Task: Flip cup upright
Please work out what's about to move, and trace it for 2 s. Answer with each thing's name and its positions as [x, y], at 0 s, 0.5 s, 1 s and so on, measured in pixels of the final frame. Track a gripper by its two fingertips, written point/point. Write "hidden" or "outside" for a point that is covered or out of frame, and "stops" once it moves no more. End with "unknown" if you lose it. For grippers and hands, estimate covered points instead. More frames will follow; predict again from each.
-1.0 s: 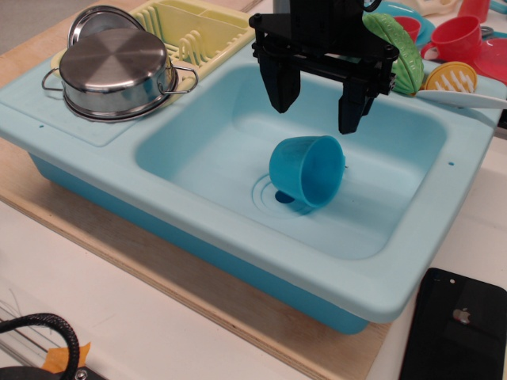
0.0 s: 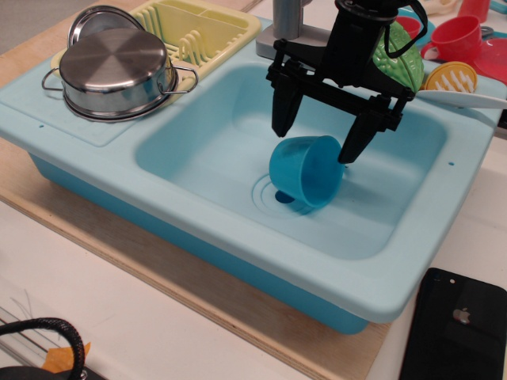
blue plastic cup: [307, 170] [313, 167] [324, 161] [325, 172] [325, 179]
black robot gripper: [280, 135]/[344, 162] [280, 153]/[333, 168] [283, 158]/[319, 154] [282, 166]/[310, 166] [282, 171]/[305, 173]

